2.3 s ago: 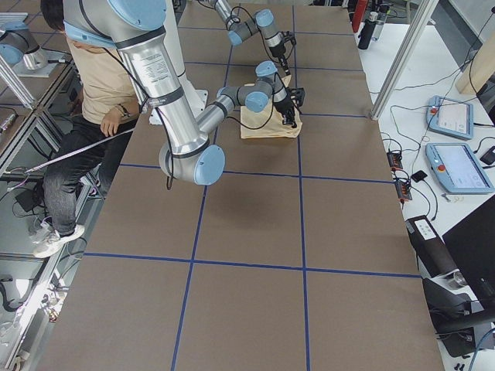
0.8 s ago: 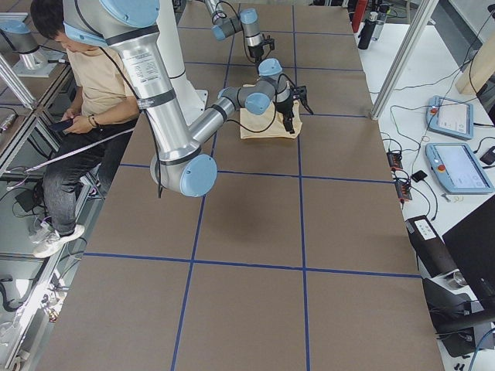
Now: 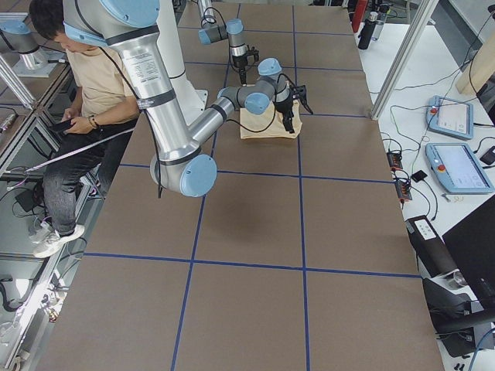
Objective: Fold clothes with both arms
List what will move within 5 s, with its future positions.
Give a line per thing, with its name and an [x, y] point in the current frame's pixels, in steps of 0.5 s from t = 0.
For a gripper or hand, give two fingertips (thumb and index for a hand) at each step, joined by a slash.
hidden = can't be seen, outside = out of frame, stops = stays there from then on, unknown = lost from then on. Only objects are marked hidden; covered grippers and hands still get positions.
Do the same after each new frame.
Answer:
pale yellow shirt: [271, 111] [271, 111] [269, 109] [273, 103] [284, 91] [293, 88] [300, 88] stops
robot's left gripper: [245, 86]/[245, 91] [245, 87]/[245, 90] [247, 86]/[247, 86] [264, 72]/[264, 72] [299, 62]/[299, 62] [327, 67]/[327, 67] [329, 59]/[328, 64] [321, 47]/[317, 56] stops
robot's right gripper: [292, 118]/[292, 133] [292, 118]/[292, 133] [292, 118]/[292, 133] [292, 119]/[292, 133] [291, 119]/[291, 133] [291, 118]/[291, 132] [289, 109]/[288, 123] [287, 91]/[283, 104] [282, 88]/[277, 100] [279, 96]/[276, 104] [279, 97]/[276, 104]

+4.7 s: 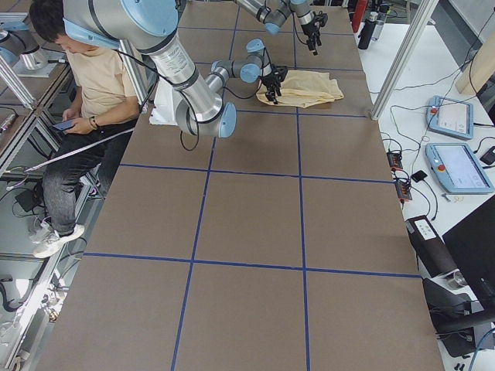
pale yellow shirt: [300, 88] [300, 88] [298, 90] [291, 97] [284, 103] [278, 108] stops
hand on the left: [68, 117]/[63, 122] [68, 118]/[63, 123] [68, 118]/[63, 123] [68, 118]/[63, 123] [68, 118]/[62, 123] [67, 118]/[60, 123] [67, 118]/[60, 123] [69, 116]/[63, 120] [71, 113]/[67, 117] [74, 109]/[71, 114] [73, 111]/[71, 116]
robot's right gripper: [279, 96]/[276, 104] [278, 97]/[276, 103] [275, 102]/[275, 102] [269, 109]/[269, 109] [257, 120]/[257, 120] [251, 120]/[250, 121] [261, 103]/[259, 113] [265, 107]/[264, 115] [265, 113]/[265, 114] [267, 116]/[267, 116] [267, 126]/[267, 126]

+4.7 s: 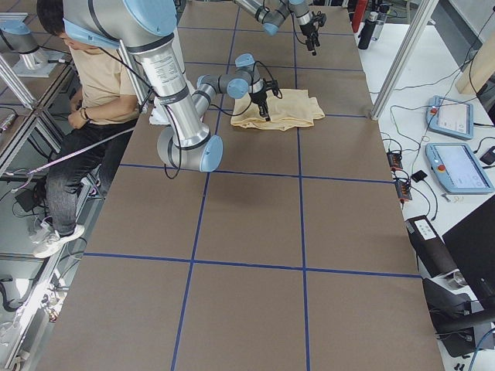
hand on the left: [75, 108]/[73, 113] [73, 112]/[71, 117] [70, 116]/[68, 122] [70, 119]/[67, 125] [72, 122]/[68, 128] [78, 131]/[75, 137] [85, 139]/[82, 147] [90, 146]/[88, 155] stops
hand on the right: [70, 118]/[73, 128] [70, 116]/[73, 125] [70, 113]/[72, 123] [69, 104]/[70, 112] [69, 88]/[66, 92] [69, 75]/[65, 80] [69, 63]/[63, 67] [70, 57]/[62, 61] [70, 72]/[64, 77] [82, 121]/[82, 130] [92, 137]/[94, 145]
robot's left gripper: [318, 47]/[315, 56] [318, 48]/[315, 56] [316, 48]/[314, 56] [298, 56]/[295, 61] [260, 74]/[258, 79] [239, 87]/[239, 91] [237, 89]/[236, 93] stops
robot's right gripper: [268, 120]/[268, 120] [266, 128]/[266, 128] [267, 122]/[267, 125] [268, 107]/[268, 120] [264, 107]/[264, 121] [264, 107]/[264, 121] [264, 107]/[264, 121] [264, 107]/[264, 121] [264, 107]/[264, 121] [259, 107]/[258, 121] [252, 113]/[248, 125]

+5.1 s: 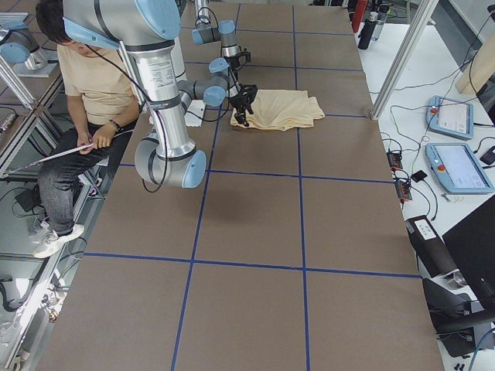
pale yellow shirt: [277, 109] [277, 109] [277, 109] [277, 109] [277, 109] [277, 109] [277, 109] [277, 109] [277, 109] [273, 109] [264, 109]
hand on the right: [94, 141]/[96, 148] [96, 139]/[98, 146] [98, 137]/[100, 144] [100, 135]/[103, 142] stops
robot's left gripper: [237, 92]/[237, 92] [237, 92]/[237, 92] [237, 92]/[237, 92] [237, 92]/[237, 92] [237, 92]/[237, 92] [237, 92]/[237, 92] [237, 92]/[237, 92] [237, 92]/[237, 92] [237, 92]/[237, 92] [236, 90]/[236, 90] [224, 75]/[224, 75]
robot's right gripper: [252, 114]/[248, 126] [252, 118]/[248, 128] [249, 120]/[248, 124] [248, 119]/[247, 122] [246, 119]/[246, 119] [247, 119]/[246, 120] [248, 116]/[246, 125] [248, 119]/[246, 126] [248, 121]/[248, 121] [245, 116]/[245, 117] [226, 109]/[226, 109]

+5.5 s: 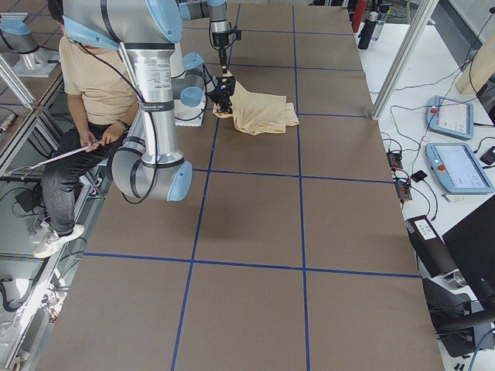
pale yellow shirt: [255, 109] [263, 111] [271, 113] stops
robot's left gripper: [225, 74]/[225, 74] [247, 78]/[247, 78] [268, 78]/[268, 78] [278, 82]/[278, 83] [282, 84]/[282, 88] [282, 71]/[279, 78] [281, 70]/[279, 77] stops
robot's right gripper: [231, 112]/[231, 113] [253, 111]/[253, 111] [269, 114]/[269, 114] [279, 117]/[278, 118] [285, 112]/[283, 118] [281, 99]/[278, 113] [272, 109]/[271, 117] [273, 115]/[273, 115] [285, 117]/[285, 117] [299, 123]/[299, 125] [301, 112]/[301, 122]

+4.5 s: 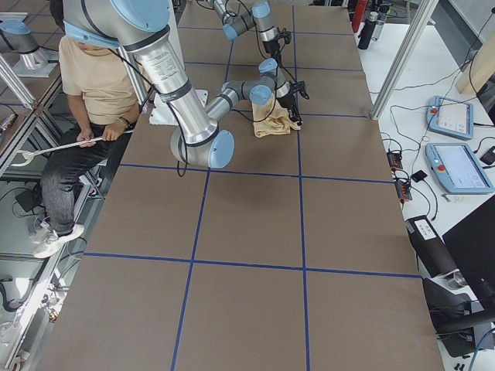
hand on the right: [104, 134]/[106, 141] [104, 135]/[107, 141] [105, 135]/[107, 141] [105, 135]/[108, 142] [105, 136]/[108, 142] [104, 123]/[104, 128] [101, 96]/[97, 98] [100, 72]/[93, 70] [107, 58]/[101, 54] [113, 61]/[109, 59] [117, 81]/[117, 84]
robot's left gripper: [281, 69]/[279, 76] [281, 66]/[278, 74] [280, 40]/[275, 48] [286, 3]/[279, 12] outside outside outside outside outside outside outside
robot's right gripper: [300, 122]/[300, 125] [301, 111]/[301, 122] [299, 113]/[301, 127] [292, 142]/[297, 160] [270, 205]/[273, 229] [237, 248]/[233, 276] [238, 243]/[237, 271] [241, 242]/[242, 269] stops

